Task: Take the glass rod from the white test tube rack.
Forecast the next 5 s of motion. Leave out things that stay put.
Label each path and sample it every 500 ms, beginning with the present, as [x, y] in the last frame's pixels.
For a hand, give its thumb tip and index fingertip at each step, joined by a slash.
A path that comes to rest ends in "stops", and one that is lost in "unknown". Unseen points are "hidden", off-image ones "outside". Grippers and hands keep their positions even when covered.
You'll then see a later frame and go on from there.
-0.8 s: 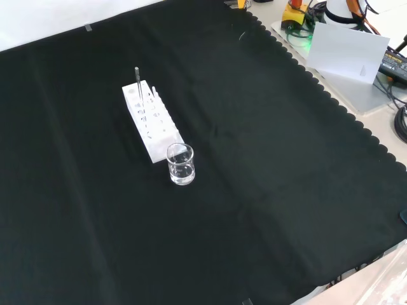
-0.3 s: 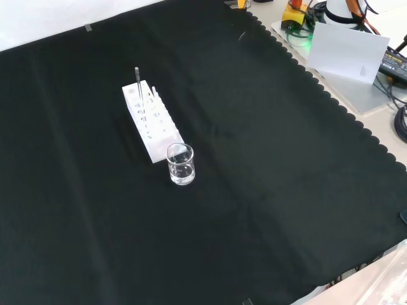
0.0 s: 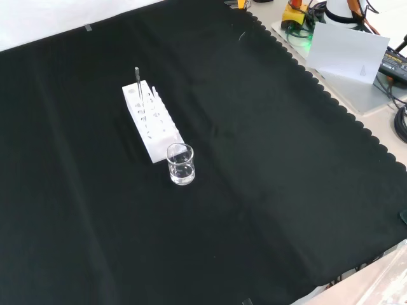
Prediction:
white robot hand: outside outside outside outside outside outside [184, 11]/[144, 0] [174, 39]/[134, 32] [165, 50]/[126, 44] [156, 63]/[119, 60] [147, 66]/[113, 64]

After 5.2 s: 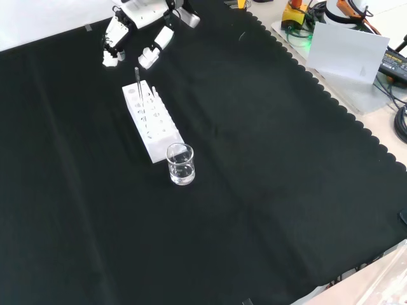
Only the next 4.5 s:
glass rod: [142, 100] [142, 100] [142, 100] [142, 100] [142, 100] [142, 100] [143, 100] [143, 97] [144, 85] [145, 72]
white robot hand: [144, 65]/[110, 63] [147, 67]/[114, 67] [146, 69]/[115, 69] [144, 71]/[116, 70] [145, 74]/[120, 74] [146, 76]/[127, 76] [145, 76]/[135, 78] [145, 74]/[134, 75] [146, 58]/[136, 60] [148, 43]/[137, 44]

